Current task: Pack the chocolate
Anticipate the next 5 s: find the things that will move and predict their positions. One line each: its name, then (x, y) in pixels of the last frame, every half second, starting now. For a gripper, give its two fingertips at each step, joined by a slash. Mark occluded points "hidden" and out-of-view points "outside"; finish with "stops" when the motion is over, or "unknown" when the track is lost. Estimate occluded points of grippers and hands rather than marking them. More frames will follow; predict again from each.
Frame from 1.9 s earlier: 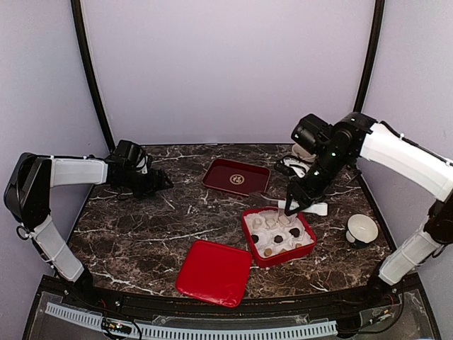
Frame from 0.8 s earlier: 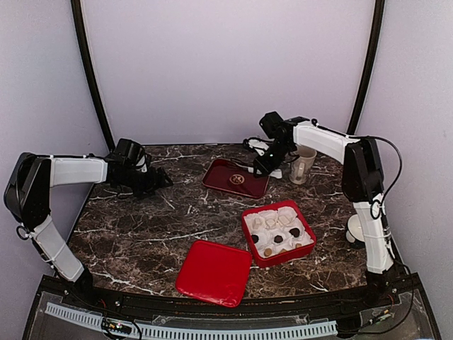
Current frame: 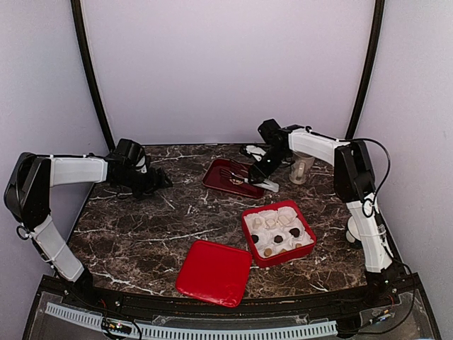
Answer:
red square lid: (214, 272) (214, 272) (214, 272) (214, 272) (211, 273) (199, 276) (180, 265) (173, 229) (177, 184) (193, 177) (206, 175)
red box of chocolates: (278, 233) (278, 233) (278, 233) (278, 233) (275, 234) (264, 238) (246, 243) (238, 244) stops
robot's left gripper: (154, 194)/(172, 185) (160, 216)/(176, 211) (173, 244)/(186, 243) (178, 257)/(193, 257) (178, 257)/(192, 258) (178, 257)/(182, 257) (149, 249)/(150, 249) (142, 226)/(142, 226) (144, 176)/(144, 176) (167, 167)/(167, 167) (171, 164)/(172, 164)
robot's right gripper: (250, 182)/(260, 174) (255, 155)/(271, 147) (286, 201)/(305, 200) (297, 219)/(314, 221) (288, 227)/(303, 229) (280, 230)/(295, 233) (255, 237)/(272, 240) (251, 241)/(267, 248) (255, 175)/(266, 182) (231, 160)/(238, 164) (231, 171)/(232, 171)

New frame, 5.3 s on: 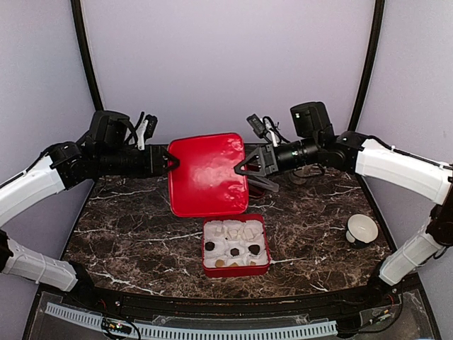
red square lid: (208, 175) (224, 139) (222, 140) (210, 135) (206, 158) (214, 181) (225, 201) (236, 221) (237, 231) (235, 238) (235, 263)
red box of chocolates: (235, 245) (235, 245) (235, 245) (235, 245) (235, 245) (235, 245) (235, 245) (235, 245) (235, 247) (236, 250) (239, 278)
robot's left gripper: (169, 164)/(179, 163) (174, 151)/(182, 145) (189, 138)/(189, 137) (183, 134)/(184, 133) (190, 154)/(193, 155) (217, 195)/(219, 199) (227, 222)/(228, 225) (237, 240)/(237, 244) (236, 245)/(237, 249) (239, 260)/(243, 280) (229, 273)/(236, 303)
robot's right gripper: (236, 169)/(237, 169) (259, 142)/(259, 143) (258, 147)/(257, 148) (269, 158)/(268, 168) (290, 181)/(294, 193) (292, 195)/(300, 208) (289, 205)/(297, 217) (282, 216)/(293, 229) (264, 218)/(277, 229) (259, 225)/(272, 233) (264, 227)/(278, 233)

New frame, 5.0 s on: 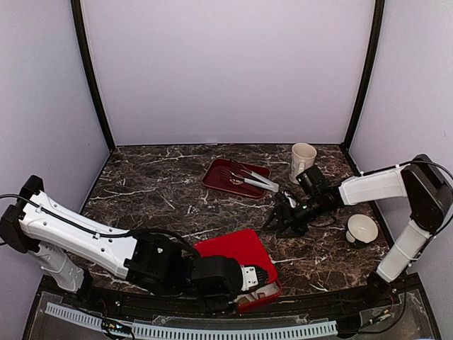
red square lid: (235, 263) (235, 263) (235, 263) (231, 260) (216, 249) (206, 243) (210, 244) (219, 246) stops
red box of chocolates: (239, 278) (239, 278) (239, 278) (236, 275) (223, 261) (214, 254) stops
robot's left gripper: (230, 273)/(236, 304) (197, 225)/(216, 240) (199, 223)/(218, 227) (206, 229)/(224, 231) (188, 230)/(206, 226) (183, 235)/(200, 231) (186, 243)/(206, 239) (195, 247)/(214, 242) (188, 249)/(212, 244) (175, 253)/(199, 250) (178, 247)/(187, 245)
robot's right gripper: (264, 229)/(277, 235) (290, 240)/(295, 240) (278, 304)/(284, 298) (263, 303)/(273, 298) (254, 264)/(265, 266) (243, 237)/(253, 241) (253, 245)/(265, 251) (248, 244)/(259, 255) (240, 237)/(252, 250) (248, 236)/(261, 247) (250, 239)/(261, 250)

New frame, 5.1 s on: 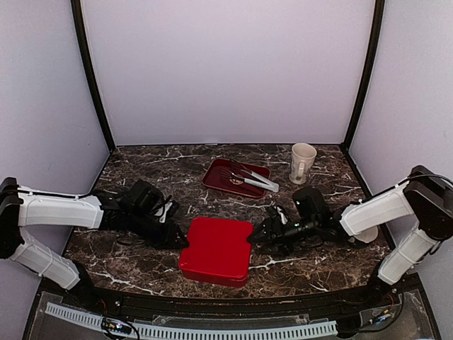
robot's left gripper: (181, 247)/(188, 245) (190, 248)/(193, 248) (184, 250)/(196, 249) (196, 223)/(202, 226) (236, 270)/(238, 273) (222, 270)/(224, 273) (184, 264)/(187, 267) (187, 231)/(195, 235) (186, 288)/(191, 295) (177, 282)/(183, 285) (174, 254)/(182, 255)
robot's right gripper: (248, 239)/(259, 251) (244, 243)/(254, 253) (245, 245)/(252, 251) (243, 245)/(249, 250) (243, 245)/(248, 249) (243, 246)/(248, 250) (243, 246)/(248, 250) (244, 242)/(256, 248) (224, 199)/(239, 202) (227, 231)/(238, 232) (232, 266)/(244, 269)

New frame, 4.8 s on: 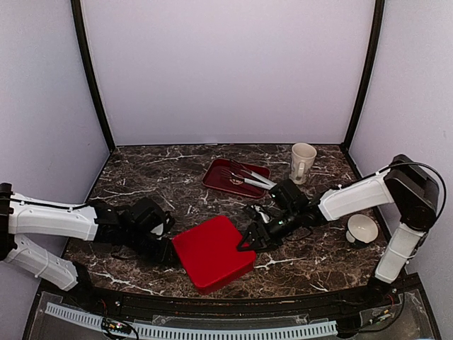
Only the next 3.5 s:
red square lid: (213, 251) (219, 245) (222, 244) (222, 244) (222, 244) (226, 244) stops
red box of chocolates: (214, 257) (219, 252) (222, 251) (222, 251) (222, 251) (225, 251) stops
robot's left gripper: (171, 261)/(178, 262) (181, 241)/(189, 242) (212, 240)/(220, 244) (223, 259)/(231, 264) (165, 226)/(184, 226) (181, 251)/(199, 250) (187, 239)/(208, 237) (150, 187)/(174, 176)
robot's right gripper: (238, 249)/(248, 251) (238, 267)/(250, 269) (253, 228)/(263, 230) (245, 230)/(253, 231) (249, 213)/(264, 216) (257, 229)/(272, 235) (260, 213)/(278, 222) (304, 153)/(319, 164)

